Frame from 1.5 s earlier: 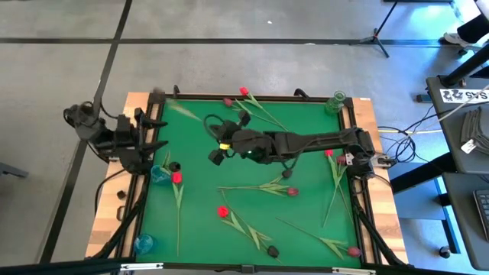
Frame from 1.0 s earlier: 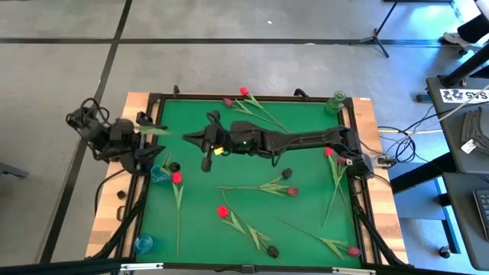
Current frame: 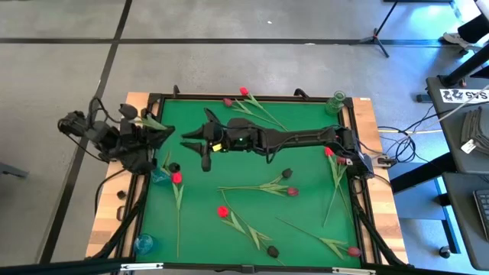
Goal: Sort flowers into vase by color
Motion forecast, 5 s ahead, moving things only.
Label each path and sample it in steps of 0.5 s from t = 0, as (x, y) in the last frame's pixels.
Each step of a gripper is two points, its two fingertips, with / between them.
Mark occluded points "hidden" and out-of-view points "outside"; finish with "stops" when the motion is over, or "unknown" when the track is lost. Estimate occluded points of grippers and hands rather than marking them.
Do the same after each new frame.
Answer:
black tulip: (151, 123) (147, 125) (143, 127) (141, 130) (141, 136) (143, 142) (146, 145) (147, 148) stops
robot's left gripper: (175, 128)/(175, 128) (146, 98)/(146, 98) (156, 139)/(156, 139) (154, 143)/(154, 144) (152, 146)/(152, 146) (154, 150)/(154, 150) (153, 156)/(153, 156) (154, 156)/(154, 157) (147, 159)/(142, 166) (148, 157)/(144, 163) (155, 148)/(152, 157)
robot's right gripper: (180, 144)/(181, 137) (192, 148)/(197, 129) (196, 154)/(201, 138) (199, 161)/(205, 144) (201, 159)/(208, 142) (201, 159)/(208, 142) (201, 161)/(207, 143) (203, 165)/(209, 147) (203, 167)/(209, 149) stops

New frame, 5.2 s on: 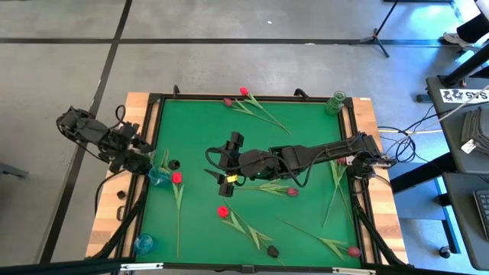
black tulip: (265, 183) (265, 183) hidden (265, 183) (265, 183) (265, 183) (264, 180) (253, 156) (225, 158) (217, 169) (213, 167)
robot's left gripper: (153, 152)/(150, 161) (139, 156)/(133, 164) (123, 164)/(108, 171) (155, 181)/(141, 190) (169, 167)/(158, 179) (164, 170)/(153, 182) (161, 170)/(150, 181) (168, 157)/(160, 169) (189, 161)/(184, 174) (205, 160)/(202, 175) (223, 157)/(222, 171)
robot's right gripper: (205, 169)/(209, 152) (205, 169)/(209, 151) (216, 194)/(218, 175) (259, 202)/(264, 187) (274, 184)/(286, 178) (270, 179)/(280, 181) (273, 171)/(274, 171) (257, 133)/(257, 133) (222, 149)/(222, 148) (212, 168)/(212, 167) (206, 166)/(206, 165)

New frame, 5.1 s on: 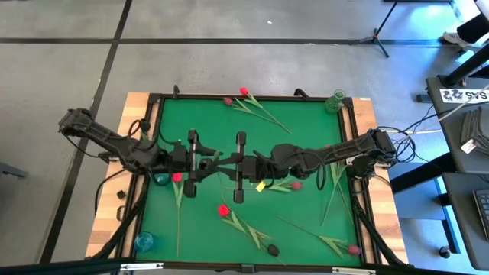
black tulip: (212, 167) (209, 163) (160, 170) (148, 159) (148, 147) (155, 150) (158, 155) (158, 160) (159, 165) (161, 168) (163, 171)
robot's left gripper: (222, 155)/(222, 168) (221, 162)/(221, 163) (175, 180)/(175, 180) (151, 175)/(151, 175) (160, 160)/(160, 161) (164, 153)/(164, 154) (165, 159)/(165, 160) (164, 160)/(163, 163) (157, 155)/(153, 163) (151, 151)/(146, 159) (147, 144)/(140, 153)
robot's right gripper: (206, 164)/(206, 163) (206, 160)/(207, 155) (216, 176)/(219, 154) (219, 182)/(223, 163) stops

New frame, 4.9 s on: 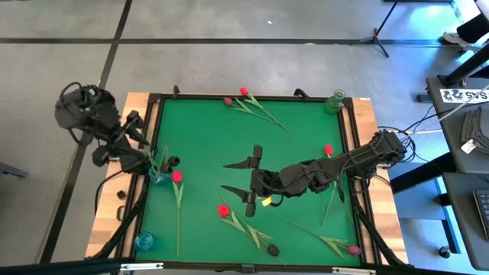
black tulip: (254, 231) (254, 231) (254, 231) (254, 231) (254, 231) (254, 231) (254, 231) (255, 225) (241, 198) (238, 195) (238, 194)
robot's left gripper: (149, 145)/(142, 155) (137, 157)/(126, 168) (159, 185)/(151, 198) (212, 166)/(207, 176) (210, 139)/(208, 149) (203, 149)/(200, 158) (198, 163)/(194, 171) (196, 165)/(193, 174) (192, 174)/(188, 183) (192, 176)/(188, 184) (176, 214)/(170, 223)
robot's right gripper: (221, 185)/(224, 167) (223, 186)/(226, 169) (233, 198)/(236, 182) (242, 206)/(245, 190) (260, 233)/(264, 221) (270, 250)/(276, 239) (264, 246)/(269, 237) (264, 229)/(265, 228) (260, 185)/(260, 185) (254, 181)/(253, 180) (257, 171)/(251, 162)

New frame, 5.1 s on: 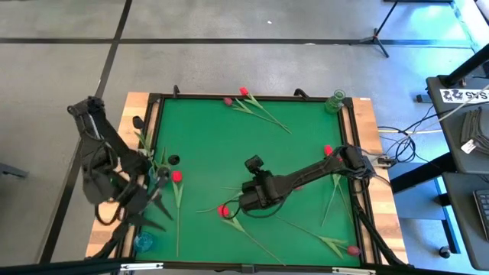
robot's left gripper: (171, 223)/(164, 232) (167, 260)/(161, 269) (185, 254)/(184, 262) (210, 232)/(211, 240) (214, 228)/(216, 235) (221, 217)/(224, 223) (224, 209)/(227, 215) (205, 232)/(206, 240) (197, 239)/(198, 247) (192, 245)/(192, 253) (183, 249)/(183, 258)
robot's right gripper: (259, 171)/(254, 161) (272, 175)/(271, 163) (278, 199)/(278, 187) (284, 209)/(284, 195) (286, 210)/(286, 196) (286, 211)/(287, 197) (285, 212)/(287, 198) (261, 201)/(261, 187) (250, 194)/(256, 191) (250, 186)/(255, 188) (250, 176)/(254, 179)

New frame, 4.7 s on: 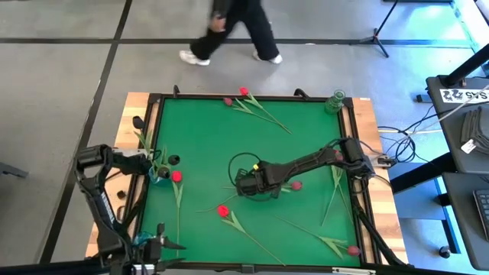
black tulip: (238, 194) (233, 195) (227, 196) (222, 197) (216, 211) (210, 225) (211, 225) (191, 217) (178, 226) (168, 238) (158, 191)
red tulip: (242, 230) (249, 235) (255, 240) (262, 245) stops
robot's left gripper: (186, 249)/(185, 258) (183, 249)/(183, 258) (184, 246)/(184, 255) (211, 226)/(212, 238) (225, 237)/(223, 254) (228, 228)/(228, 241) (219, 220)/(220, 223) (211, 215)/(211, 215) (145, 215)/(145, 216) (184, 238)/(183, 239) (169, 199)/(168, 199)
robot's right gripper: (251, 183)/(255, 184) (250, 176)/(253, 177) (235, 156)/(236, 156) (216, 193)/(216, 192) (221, 250)/(221, 250) (211, 228)/(211, 228) (210, 219)/(210, 218) (211, 230)/(213, 217) (222, 231)/(226, 211) (223, 222)/(230, 203) (237, 216)/(247, 199)

